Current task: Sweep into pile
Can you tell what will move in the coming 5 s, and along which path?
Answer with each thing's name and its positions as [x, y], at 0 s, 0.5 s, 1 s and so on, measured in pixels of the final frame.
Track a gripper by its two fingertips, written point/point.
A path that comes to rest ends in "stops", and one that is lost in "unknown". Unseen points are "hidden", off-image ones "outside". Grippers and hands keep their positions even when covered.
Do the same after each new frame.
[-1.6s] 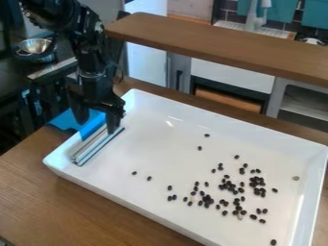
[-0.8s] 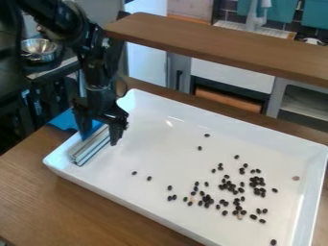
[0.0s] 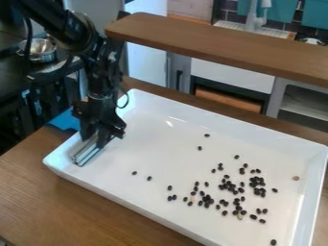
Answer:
silver aluminium bar: [96, 144] [103, 152] [110, 160] [130, 168] [158, 177] [190, 190] [221, 203] [247, 213] [227, 198] [179, 142] [161, 130]
dark beans: [229, 191] [229, 191] [229, 191] [229, 191] [230, 191] [239, 195] [248, 200] [264, 205] stops
black robot gripper: [86, 141]/[100, 148] [93, 147]/[107, 155] [101, 154]/[115, 162] [120, 163]/[134, 172] [147, 173]/[162, 184] [179, 188]/[196, 199] [212, 203]/[230, 213] [235, 212]/[255, 223] [217, 196]/[235, 201] [167, 140]/[184, 144] [151, 128]/[166, 133]

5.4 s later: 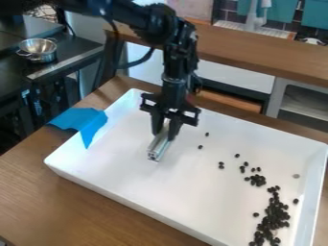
silver aluminium bar: [167, 137] [175, 142] [179, 145] [192, 152] [201, 157] [220, 166] [238, 181] [255, 194] [257, 191] [206, 156] [191, 165]
dark beans: [266, 205] [266, 205] [266, 205] [266, 205] [266, 205] [268, 206] [270, 207] [276, 212] stops
black robot gripper: [156, 135]/[171, 140] [166, 142]/[181, 147] [171, 143]/[185, 149] [185, 150]/[199, 157] [193, 153]/[208, 160] [211, 162]/[226, 172] [229, 175]/[244, 186] [245, 188]/[261, 200] [246, 184]/[263, 195] [196, 150]/[213, 159] [181, 160]/[198, 169]

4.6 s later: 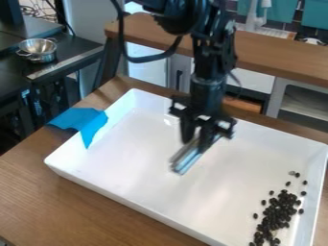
silver aluminium bar: [196, 149] [190, 169] [184, 190] [196, 204] [221, 214] [245, 224] [236, 219] [180, 174] [134, 139] [122, 143] [116, 149]
black robot gripper: [186, 143]/[202, 152] [180, 164]/[197, 173] [175, 184]/[192, 194] [186, 199]/[205, 208] [210, 210]/[230, 218] [234, 221]/[255, 229] [225, 216]/[246, 223] [171, 171]/[189, 177] [126, 135]/[140, 141] [113, 138]/[128, 145] [105, 142]/[122, 152]

